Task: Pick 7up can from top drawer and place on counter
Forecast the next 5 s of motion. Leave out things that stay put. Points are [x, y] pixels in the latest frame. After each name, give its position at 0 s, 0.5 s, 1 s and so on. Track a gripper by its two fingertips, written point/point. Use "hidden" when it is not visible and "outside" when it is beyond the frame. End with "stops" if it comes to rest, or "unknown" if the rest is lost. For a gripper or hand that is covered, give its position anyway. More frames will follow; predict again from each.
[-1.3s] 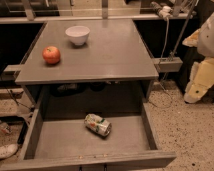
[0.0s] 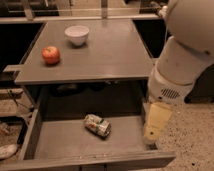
robot gripper with yellow fingers: [148, 142]/[158, 75] [149, 145]/[159, 79] [130, 149]/[144, 90] [109, 153]/[127, 101] [102, 155]/[121, 106] [93, 156]/[114, 110] [79, 151]/[103, 111] [83, 142]/[107, 109] [84, 139]/[108, 111] [84, 140]/[108, 114] [84, 141]/[108, 117]

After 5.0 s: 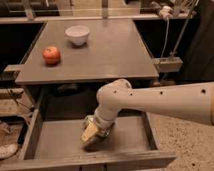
7up can: [97, 126] [97, 125] [97, 125] [97, 124] [101, 116] [109, 100] [108, 74] [100, 53] [87, 52] [79, 59] [77, 62]
robot gripper with yellow fingers: [84, 141]/[108, 117] [89, 138]/[106, 119] [94, 135]/[103, 122] [93, 134]/[103, 121] [97, 126]/[108, 112] [104, 111]/[116, 96] [103, 86]/[116, 70] [96, 65]/[109, 50] [83, 62]/[95, 49] [76, 68]/[88, 56] [74, 70]/[85, 58]

